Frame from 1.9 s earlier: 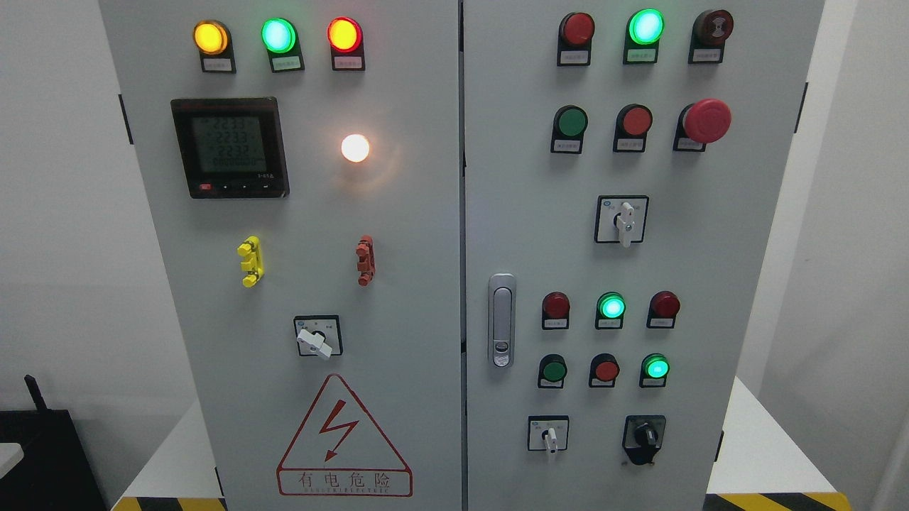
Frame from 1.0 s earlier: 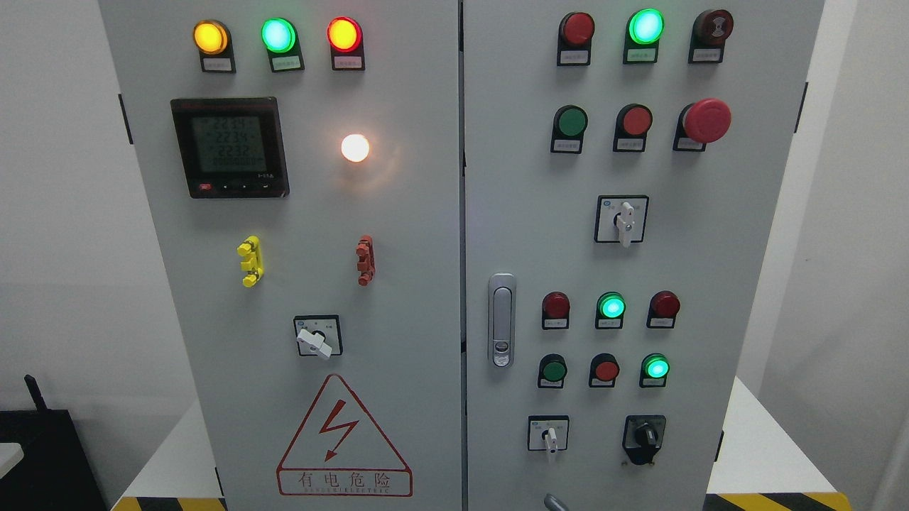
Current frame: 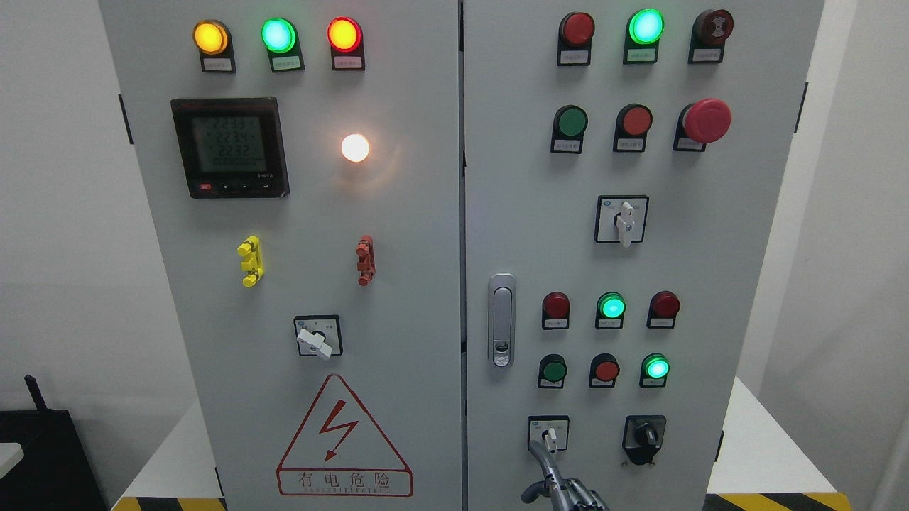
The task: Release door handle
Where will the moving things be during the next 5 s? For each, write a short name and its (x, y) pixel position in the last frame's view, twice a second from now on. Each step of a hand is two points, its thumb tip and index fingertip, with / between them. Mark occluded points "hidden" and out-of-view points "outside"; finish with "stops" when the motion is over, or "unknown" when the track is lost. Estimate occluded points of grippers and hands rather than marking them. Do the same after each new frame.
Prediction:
robot hand: (500, 510)/(534, 444) (483, 495)/(523, 407) (484, 485)/(522, 399) (486, 473)/(521, 389) (487, 460)/(521, 380) (485, 450)/(519, 370) (482, 444)/(514, 364) (479, 438)/(509, 359) stops

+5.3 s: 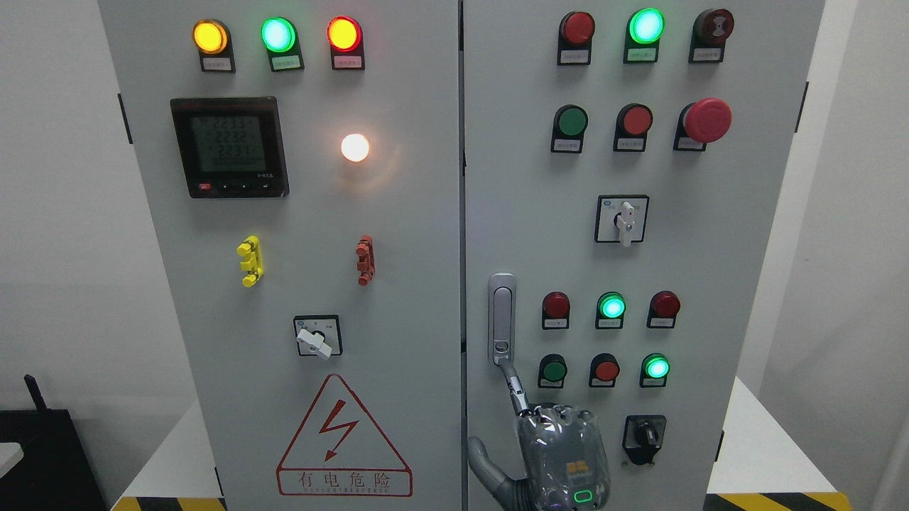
robot hand: (473, 439)/(504, 361) (472, 439)/(503, 360) (471, 441)/(501, 360) (470, 443)/(501, 362) (471, 445)/(501, 363) (473, 442)/(503, 362) (475, 438)/(506, 357) (477, 436)/(507, 353) (481, 434)/(508, 368) (488, 432)/(510, 411) (489, 423)/(523, 440)

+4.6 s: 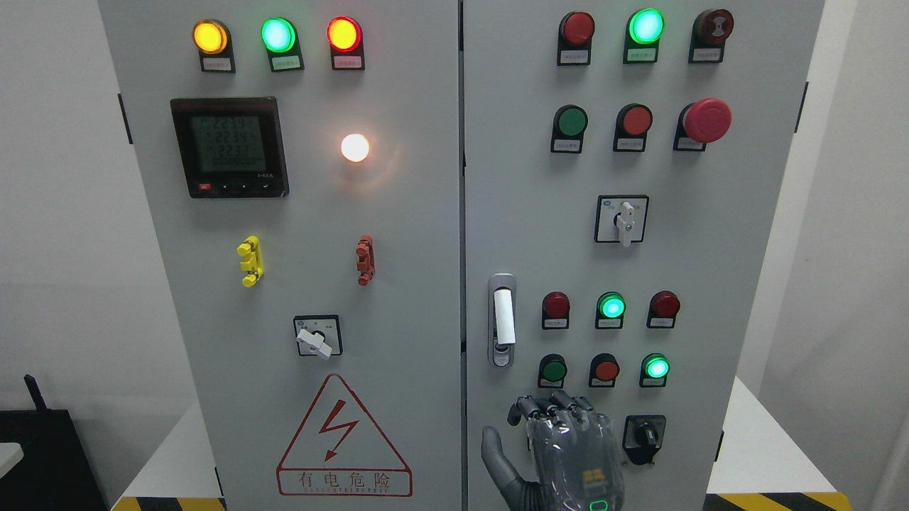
robot hand: (489, 429)/(513, 419) (489, 422)/(525, 446) (486, 399)/(530, 433) (493, 384)/(536, 420) (498, 370)/(541, 409) (497, 362)/(541, 400) (495, 354)/(540, 392) (493, 351)/(539, 389) (491, 350)/(537, 387) stops

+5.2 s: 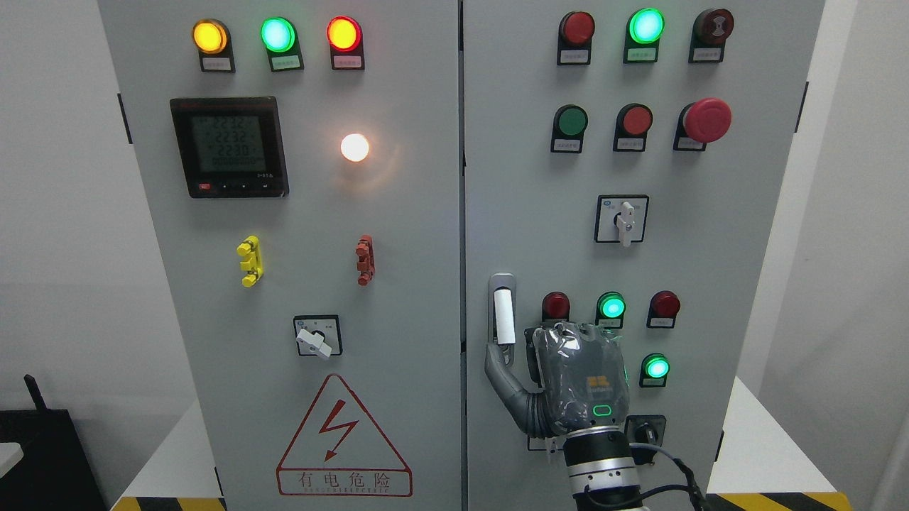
robot hand: (491, 343)/(537, 380) (494, 341)/(537, 380) (497, 340)/(539, 381) (500, 340)/(541, 381) (503, 339)/(544, 382) (508, 338)/(547, 382) (512, 338)/(550, 382) (517, 337)/(553, 381) (522, 335)/(557, 381) (526, 334)/(561, 379) (531, 333)/(564, 378)

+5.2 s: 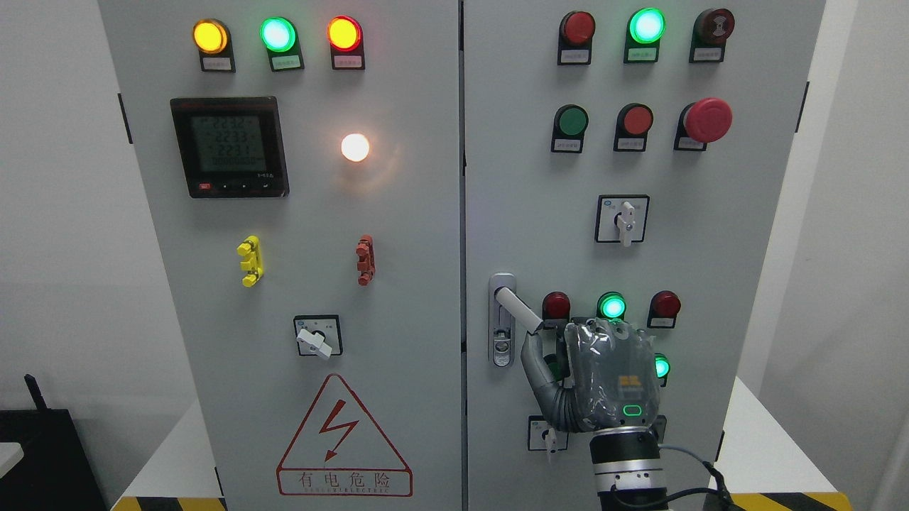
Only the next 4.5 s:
robot hand: (533, 332)/(565, 378) (535, 330)/(568, 375) (536, 328)/(569, 371) (537, 325)/(570, 367) (537, 321)/(570, 365) (537, 318)/(571, 362) (538, 332)/(573, 375) (544, 352)/(577, 389) (592, 370)/(603, 373) (623, 377)/(637, 328)

